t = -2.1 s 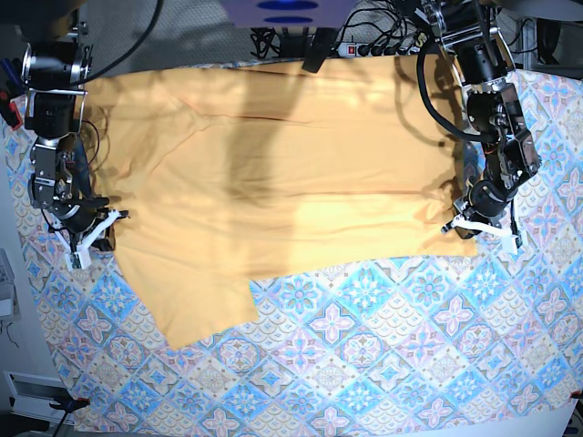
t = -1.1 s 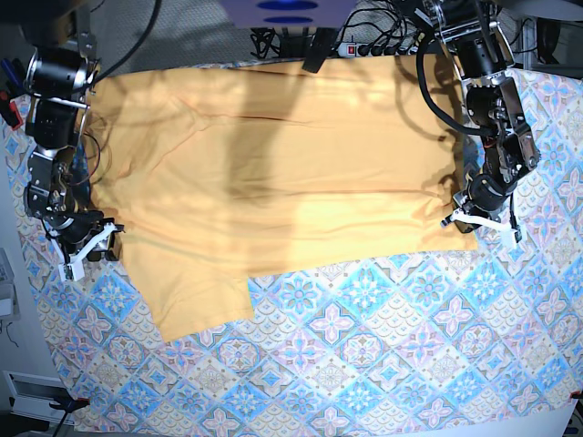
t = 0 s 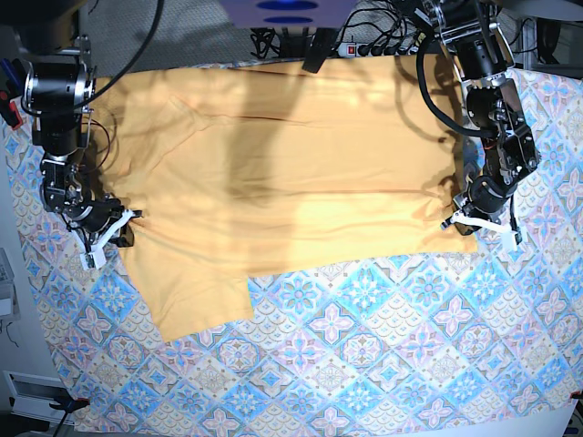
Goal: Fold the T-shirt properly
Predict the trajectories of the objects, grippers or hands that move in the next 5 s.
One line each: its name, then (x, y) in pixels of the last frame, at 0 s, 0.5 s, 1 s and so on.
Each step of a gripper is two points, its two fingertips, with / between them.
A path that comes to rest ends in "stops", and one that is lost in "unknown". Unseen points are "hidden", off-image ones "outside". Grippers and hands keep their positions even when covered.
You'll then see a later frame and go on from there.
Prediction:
robot's right gripper: (134, 232)/(133, 232) (123, 226)/(122, 226) (131, 228)/(117, 232) (150, 217)/(136, 222) (148, 233)/(135, 237) (144, 228)/(137, 230) (138, 236)/(136, 236) (122, 243)/(109, 243) (128, 247)/(115, 245) (144, 234)/(131, 234) (145, 234)/(143, 234)

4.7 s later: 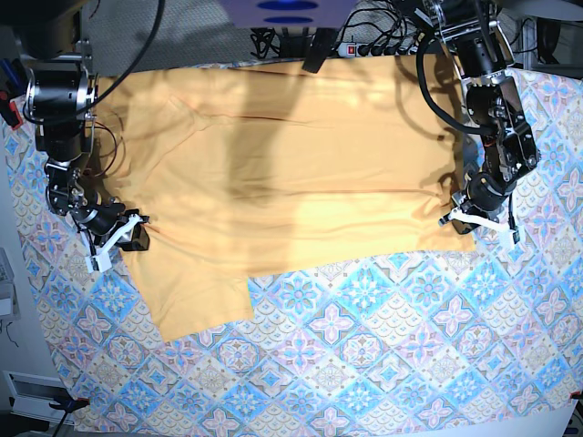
yellow T-shirt: (272, 176) (272, 176) (272, 176) (271, 175) (272, 175) (272, 175) (272, 174) (269, 169) (261, 155) (258, 142) (256, 138)
robot's left gripper: (458, 225)/(457, 225) (458, 224)/(457, 225) (458, 225)/(457, 225) (458, 225)/(457, 225) (458, 225)/(457, 225) (458, 225)/(457, 225) (458, 224)/(457, 225) (457, 214)/(456, 214) (458, 189)/(457, 189) (455, 159)/(454, 160) (453, 146)/(452, 146)
robot's right gripper: (149, 233)/(140, 233) (145, 240)/(144, 240) (123, 250)/(119, 250) (111, 235)/(92, 233) (116, 233)/(97, 231) (133, 228)/(130, 229) (128, 234)/(127, 234) (118, 229)/(117, 229) (93, 221)/(92, 221) (88, 194)/(87, 194) (85, 186)/(84, 186)

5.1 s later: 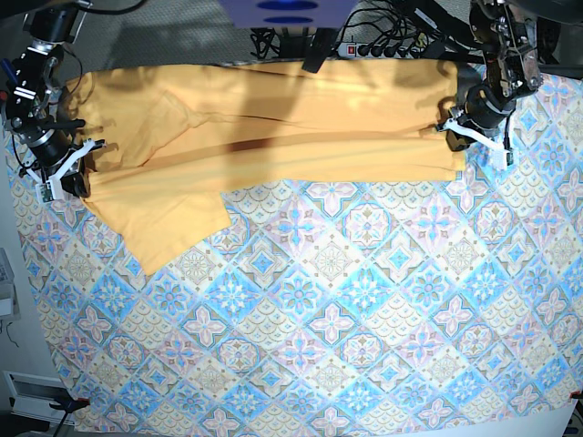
robot's left gripper: (452, 141)/(451, 142) (447, 125)/(435, 128) (447, 126)/(434, 129) (447, 127)/(435, 130) (447, 127)/(435, 130) (447, 127)/(434, 130) (447, 127)/(434, 130) (448, 133)/(435, 137) stops
robot's right gripper: (85, 186)/(84, 186) (82, 186)/(81, 187) (68, 187)/(55, 188) (91, 238)/(77, 239) (102, 227)/(88, 228) (145, 248)/(131, 252) (96, 195)/(82, 198) (100, 226)/(86, 230) (133, 248)/(119, 251) (149, 235)/(136, 238) (125, 248)/(112, 249)

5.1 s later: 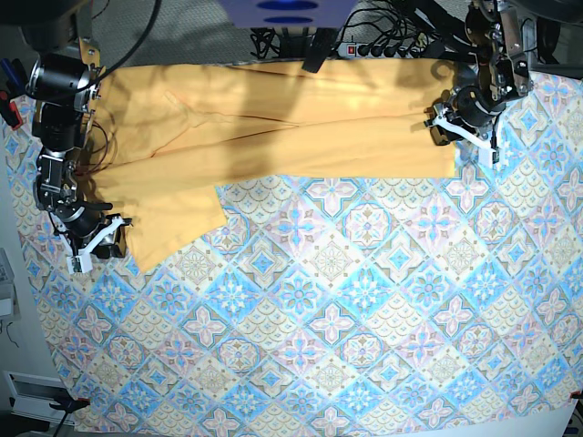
robot's right gripper: (124, 245)/(111, 246) (138, 231)/(125, 233) (129, 236)/(116, 239) (143, 235)/(130, 238) (155, 224)/(142, 228) (155, 215)/(154, 216) (121, 223)/(120, 224) (134, 233)/(120, 235) (147, 225)/(129, 229) (138, 226)/(120, 229) (151, 222)/(134, 227)

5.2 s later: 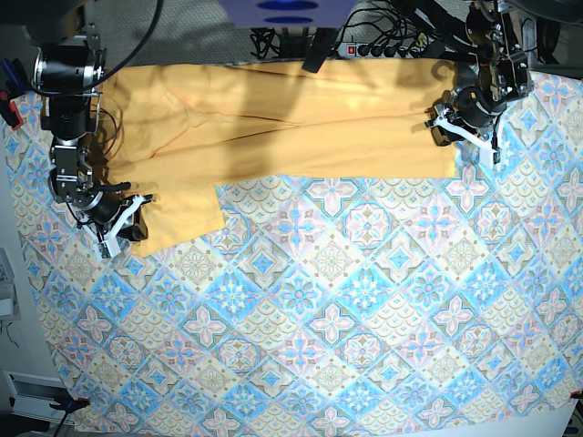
yellow T-shirt: (259, 134) (257, 133) (259, 127) (261, 124) (261, 124) (261, 124) (261, 124) (261, 124) (261, 124) (261, 124) (266, 124)
robot's left gripper: (449, 134)/(436, 137) (449, 134)/(437, 137) (449, 134)/(436, 137) (449, 134)/(436, 137) (449, 134)/(436, 137) (459, 134)/(446, 138) (479, 137)/(465, 144) (460, 133)/(434, 143) (452, 128)/(428, 137) (441, 133)/(434, 135) (428, 133)/(426, 134)
robot's right gripper: (147, 223)/(143, 224) (128, 224)/(126, 224) (105, 196)/(103, 196) (95, 146)/(93, 147) (108, 141)/(106, 141) (88, 144)/(83, 146) (123, 159)/(113, 164) (152, 141)/(142, 146) stops

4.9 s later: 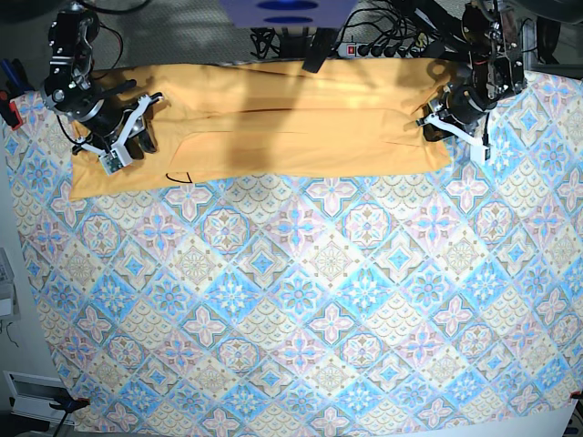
yellow T-shirt: (261, 124) (287, 128) (303, 138) (274, 136) (261, 136) stops
robot's left gripper: (428, 132)/(425, 133) (471, 150)/(470, 151) (470, 174)/(468, 175) (386, 165)/(384, 165) (335, 171)/(333, 170) (332, 155)/(320, 153) (400, 169)/(386, 169) (423, 152)/(410, 154) (412, 145)/(399, 146) (404, 139)/(390, 140) (392, 133)/(378, 134)

